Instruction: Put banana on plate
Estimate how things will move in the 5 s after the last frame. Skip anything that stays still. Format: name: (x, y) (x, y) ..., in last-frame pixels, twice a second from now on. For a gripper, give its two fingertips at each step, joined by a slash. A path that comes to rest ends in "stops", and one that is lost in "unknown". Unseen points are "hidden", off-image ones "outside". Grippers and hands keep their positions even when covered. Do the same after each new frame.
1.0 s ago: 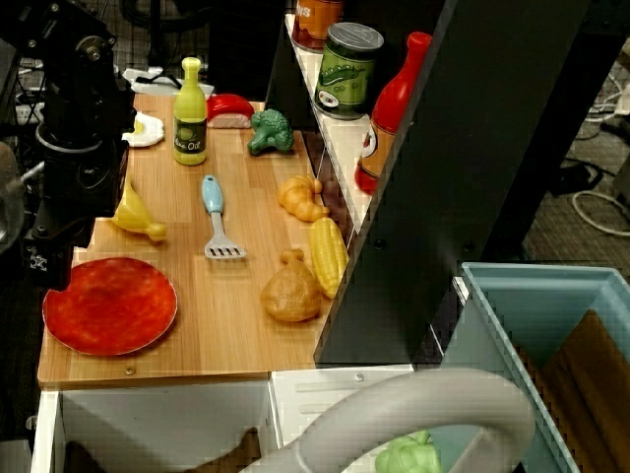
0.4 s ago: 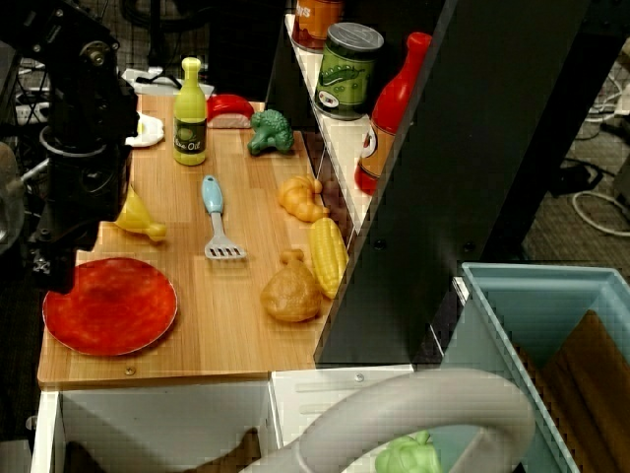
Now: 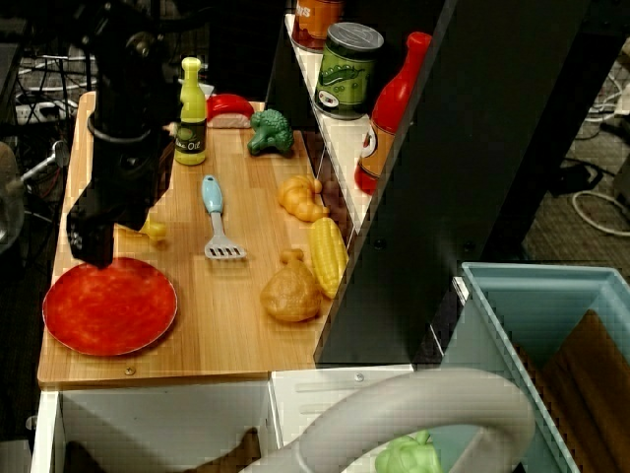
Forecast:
yellow toy banana: (129, 209) (129, 209) (129, 209) (129, 209) (129, 209) (150, 200) (156, 200) (162, 202) (153, 223) (116, 265) (112, 284)
black robot gripper: (102, 266)/(134, 229) (109, 216)/(146, 190) (110, 195)/(146, 170) (112, 189)/(150, 166) (110, 194)/(151, 173) (117, 215)/(154, 189) (128, 220)/(156, 190) (129, 222)/(160, 191) (113, 244)/(149, 211) (75, 287)/(113, 251) (70, 307)/(110, 269)

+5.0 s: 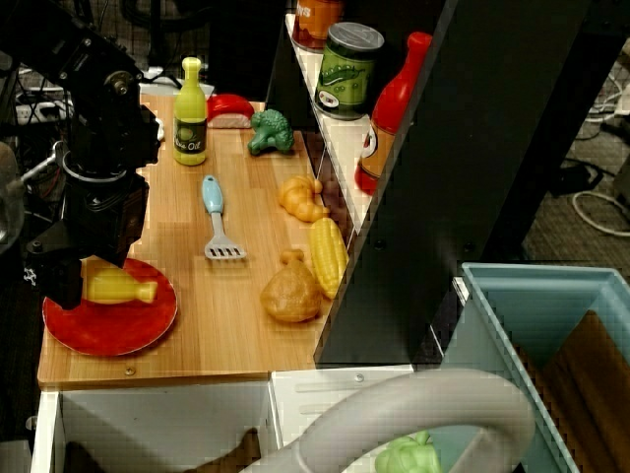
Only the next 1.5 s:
yellow toy banana: (112, 284) (112, 296) stops

